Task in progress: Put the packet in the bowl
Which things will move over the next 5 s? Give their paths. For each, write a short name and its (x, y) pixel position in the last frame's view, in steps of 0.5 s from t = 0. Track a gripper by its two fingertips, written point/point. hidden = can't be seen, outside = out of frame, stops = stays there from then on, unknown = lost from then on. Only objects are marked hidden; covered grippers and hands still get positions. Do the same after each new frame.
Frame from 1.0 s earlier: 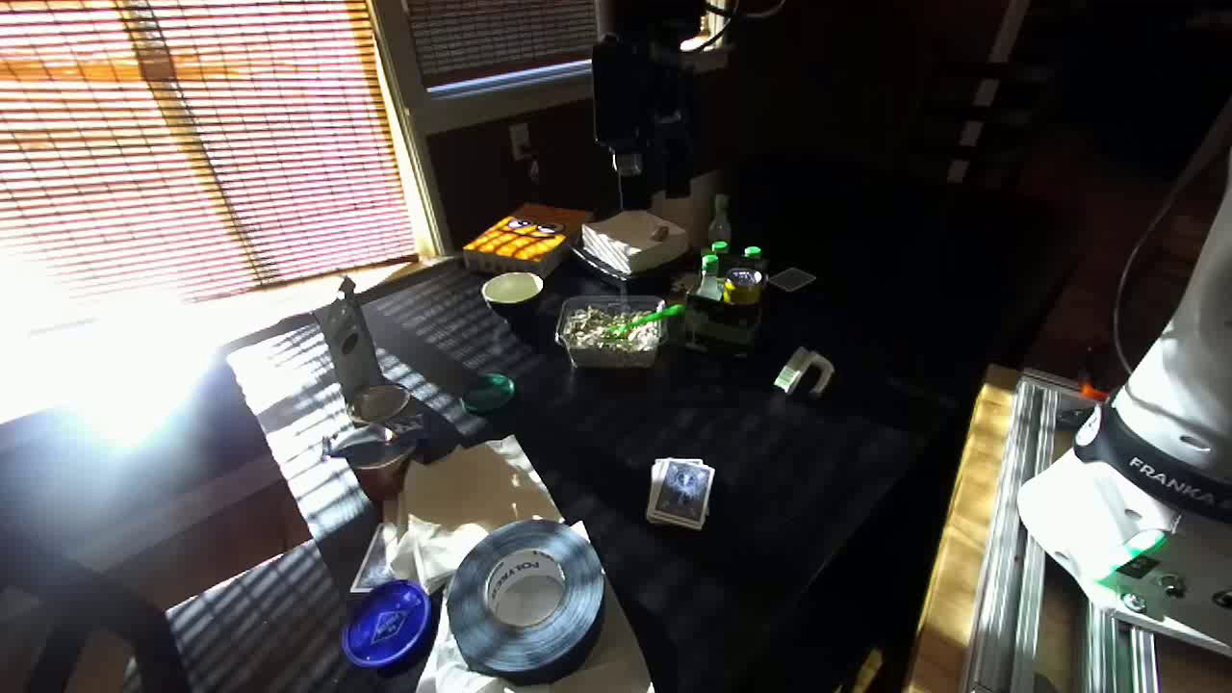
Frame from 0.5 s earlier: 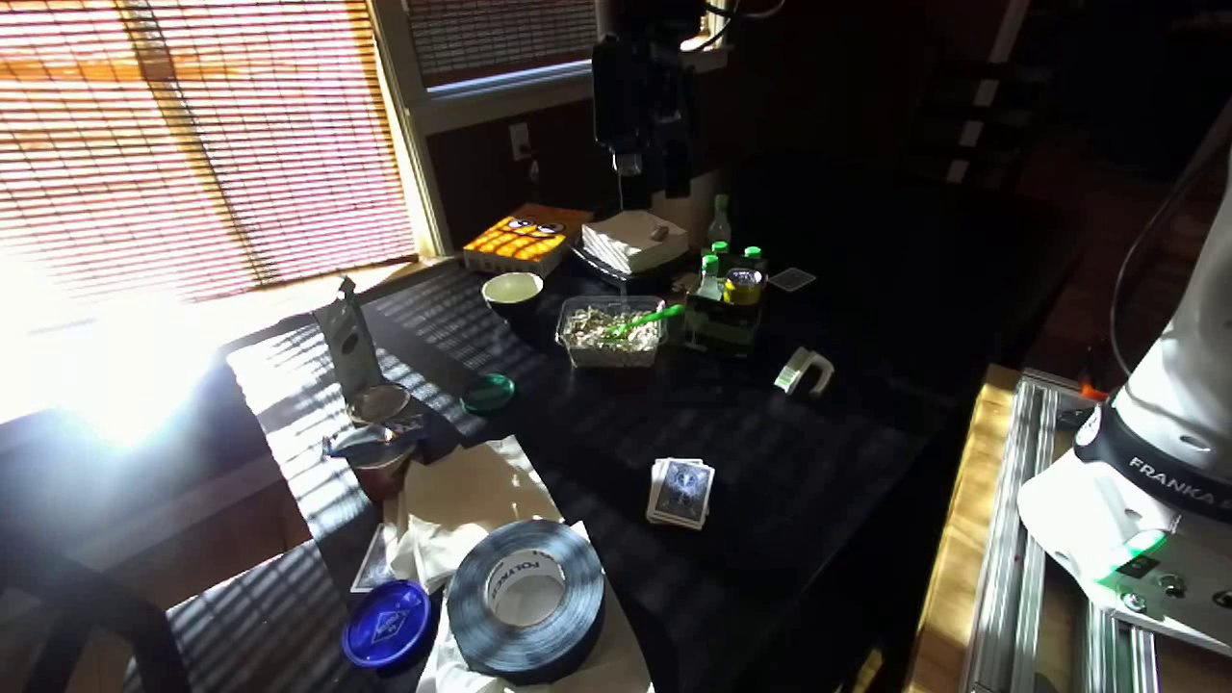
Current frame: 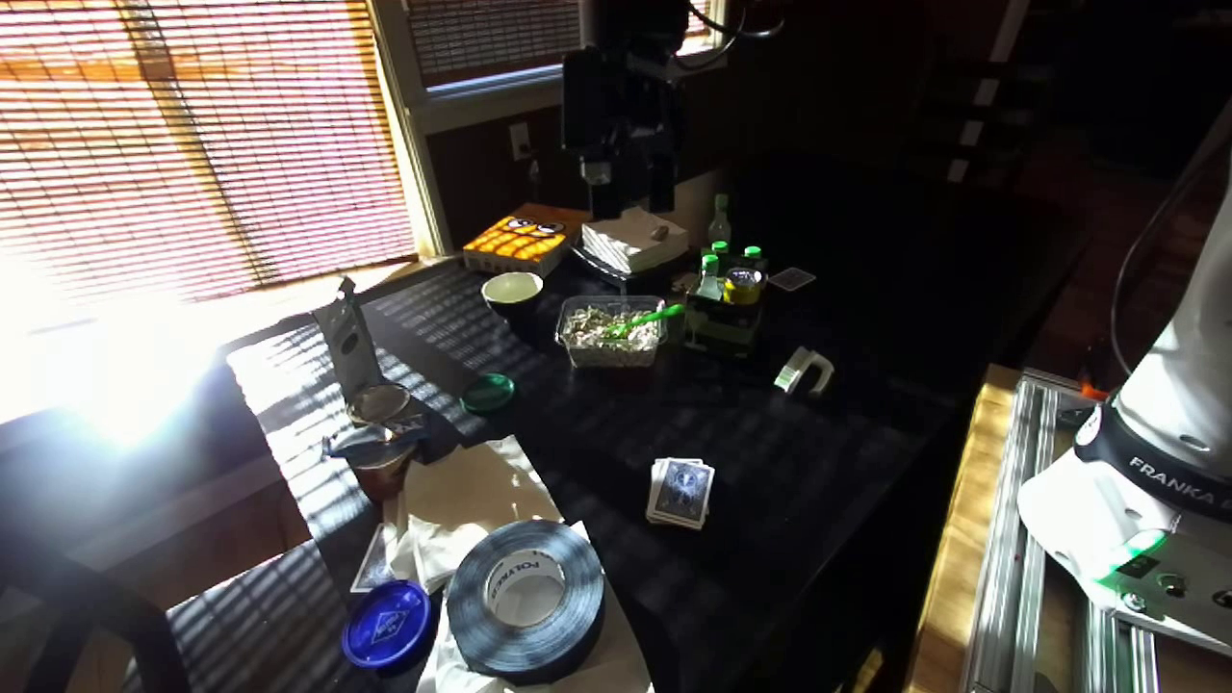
gripper: (661, 211)/(609, 219) (573, 333)/(497, 342) (549, 375)/(476, 381) (529, 369)/(455, 367) (472, 386)/(403, 358) (470, 405)/(411, 376) (477, 428)/(421, 399) (459, 427)/(414, 404) (457, 433)/(420, 416) (433, 427)/(426, 424) (423, 416)/(422, 416)

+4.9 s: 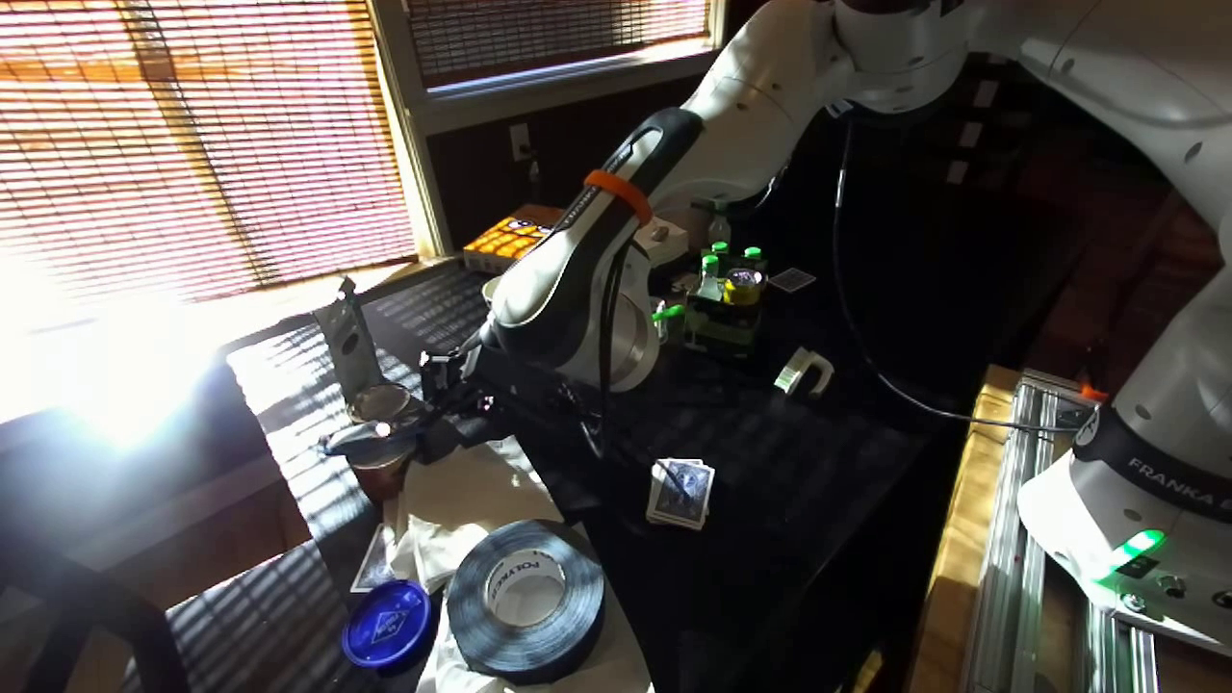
blue foil packet: (368, 441) (412, 346) (436, 295) (450, 266) (469, 238) (485, 234) (502, 240) (508, 250) (508, 257) (501, 267) (510, 276)
gripper: (426, 421)/(425, 421) (414, 319)/(414, 319) (444, 253)/(443, 253) (456, 242)/(455, 241) (467, 198)/(466, 198) (472, 205)/(472, 204) (501, 209)/(500, 209) (505, 225)/(504, 225) (505, 238)/(504, 238) (497, 245)/(497, 244) (510, 251)/(509, 250)

